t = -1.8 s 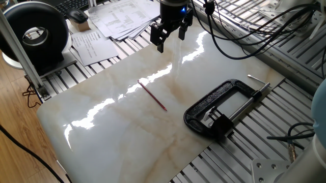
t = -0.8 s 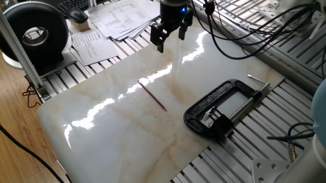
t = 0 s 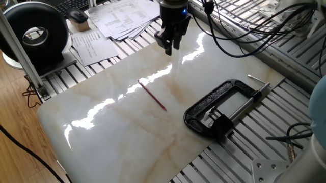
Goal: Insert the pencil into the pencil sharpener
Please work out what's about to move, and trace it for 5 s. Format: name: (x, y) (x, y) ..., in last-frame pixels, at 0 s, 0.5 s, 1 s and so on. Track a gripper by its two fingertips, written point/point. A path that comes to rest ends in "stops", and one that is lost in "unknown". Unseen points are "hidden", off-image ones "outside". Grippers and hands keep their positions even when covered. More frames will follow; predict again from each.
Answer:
gripper: (172, 53)/(173, 51) (172, 54)/(174, 52) (173, 53)/(175, 52) (173, 54)/(175, 53) (173, 54)/(175, 53) (173, 54)/(174, 53) (173, 54)/(173, 53) (152, 59)/(162, 54) (145, 57)/(154, 52) (142, 59)/(152, 53) (140, 61)/(150, 55)

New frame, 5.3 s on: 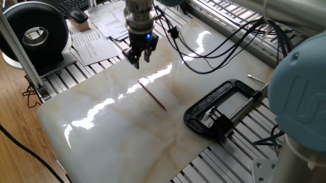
gripper: (137, 68)/(147, 62) (135, 75)/(145, 69) (138, 81)/(147, 75) (142, 83)/(151, 77) (144, 86)/(153, 79) (140, 91)/(149, 84) (140, 92)/(149, 85) (141, 91)/(150, 84) (143, 91)/(151, 85) (144, 91)/(151, 86) (144, 93)/(151, 89)

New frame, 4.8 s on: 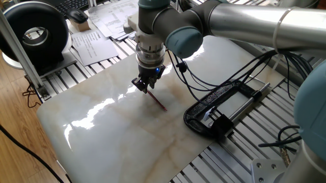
red pencil: (152, 96) (152, 96) (153, 95) (150, 87) (154, 82) (162, 81) (171, 80) (173, 81) (175, 81) (177, 81) (178, 84)
gripper: (144, 92)/(151, 87) (145, 94)/(151, 90) (148, 92)/(148, 92) (147, 87)/(147, 87) (145, 80)/(145, 80) (156, 78)/(157, 78) (164, 79)/(164, 79) (168, 79)/(168, 79) (170, 76)/(170, 76) (171, 77)/(171, 77) (173, 79)/(173, 79)

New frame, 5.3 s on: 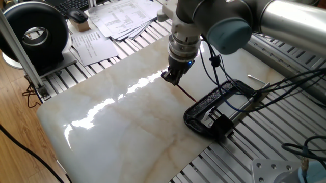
red pencil: (179, 87) (180, 87) (181, 87) (182, 87) (182, 89) (183, 89) (184, 90) (185, 91) (187, 92) stops
gripper: (174, 83)/(174, 83) (175, 84)/(175, 83) (176, 84)/(177, 84) (177, 84)/(177, 83) (177, 85)/(177, 85) (178, 86)/(178, 86) (178, 86)/(178, 86) (180, 88)/(180, 87) (181, 88)/(181, 88) stops

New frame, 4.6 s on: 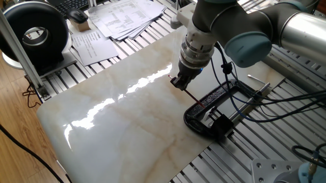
red pencil: (187, 92) (188, 93) (189, 95) (190, 96) (191, 97) (192, 98) (192, 98) (193, 99) (195, 100) (197, 103) (199, 105)
gripper: (182, 88)/(182, 88) (183, 90)/(184, 89) (184, 91)/(184, 91) (185, 93)/(185, 93) (186, 94)/(186, 94) (187, 94)/(187, 94) (187, 95)/(187, 95) (188, 96)/(189, 96) (191, 98)/(191, 98) (195, 101)/(195, 101) (196, 103)/(196, 103)

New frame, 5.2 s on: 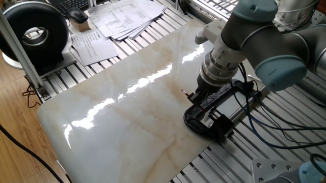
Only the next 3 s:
gripper: (196, 104)/(196, 104) (194, 106)/(199, 103) (193, 108)/(201, 101) (192, 102)/(194, 100) (188, 98)/(189, 98) (188, 94)/(188, 94) (187, 91)/(188, 91)

